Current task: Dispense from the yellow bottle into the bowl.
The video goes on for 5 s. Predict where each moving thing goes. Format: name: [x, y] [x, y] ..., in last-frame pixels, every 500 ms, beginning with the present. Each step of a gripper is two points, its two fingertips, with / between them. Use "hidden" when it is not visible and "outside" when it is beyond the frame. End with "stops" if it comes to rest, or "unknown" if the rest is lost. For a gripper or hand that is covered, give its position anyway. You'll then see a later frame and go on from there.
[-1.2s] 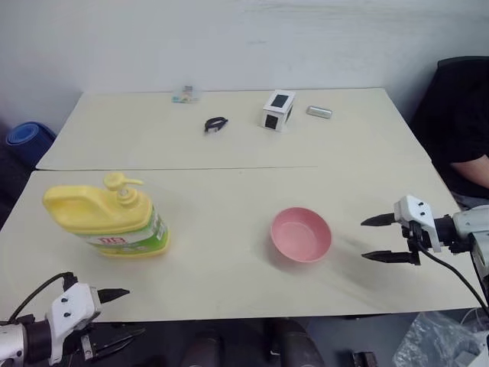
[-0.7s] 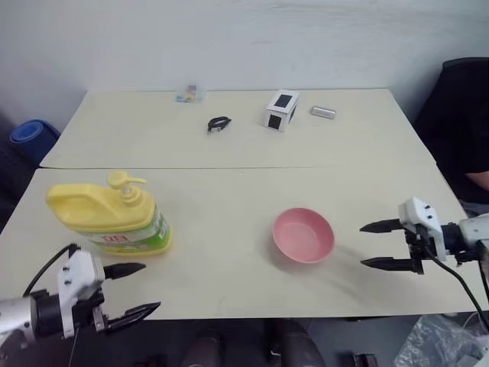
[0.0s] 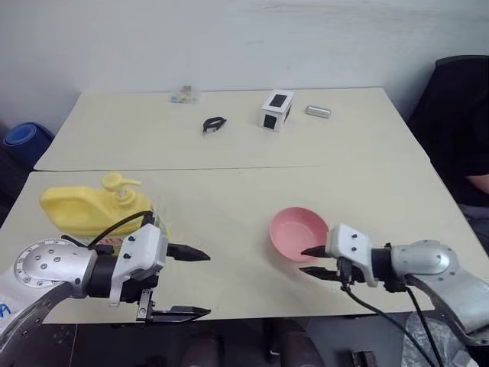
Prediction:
pink bowl: [300, 235] [300, 235] [302, 233] [291, 217] [245, 188] [171, 195] [157, 189] [148, 185] [145, 184] [151, 197] [154, 209]
yellow pump bottle: [112, 218] [112, 218] [112, 218] [106, 219] [96, 223] [92, 226] stops
left gripper: [211, 258]/[212, 311] [212, 259]/[212, 311] [211, 254]/[213, 305] [192, 213]/[201, 263] [139, 141]/[158, 180] [76, 147]/[78, 151] [94, 153]/[96, 156] [106, 157]/[109, 160] [112, 159]/[115, 162] [114, 159]/[115, 162] [116, 161]/[118, 164]
right gripper: [300, 253]/[298, 268] [294, 249]/[290, 264] [294, 250]/[289, 262] [285, 236]/[281, 244] [253, 208]/[250, 219] [189, 215]/[190, 227] [176, 210]/[179, 222] [168, 206]/[172, 218] [167, 206]/[171, 217] [176, 220]/[180, 230] [181, 231]/[186, 241]

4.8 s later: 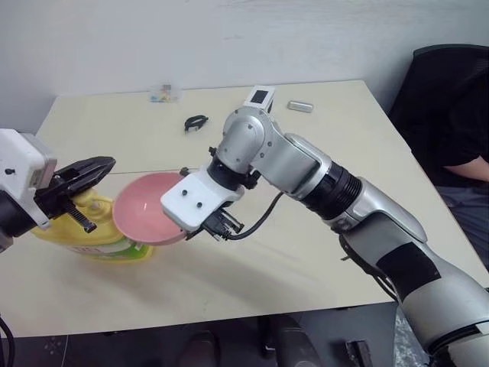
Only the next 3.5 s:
pink bowl: [155, 208] [151, 210] [145, 214] [146, 215] [165, 210] [209, 206] [254, 201] [258, 202]
left gripper: [114, 158]/[115, 161] [117, 164]/[119, 167] [116, 167]/[118, 170] [108, 166]/[112, 171] [69, 139]/[81, 151] [62, 145]/[82, 181] [99, 213]/[116, 269] [109, 248]/[124, 305]
right gripper: [181, 231]/[186, 241] [180, 232]/[185, 242] [175, 235]/[180, 246] [176, 235]/[181, 246] [191, 231]/[195, 241] [224, 225]/[226, 234] [263, 214]/[263, 230] [270, 206]/[273, 233]

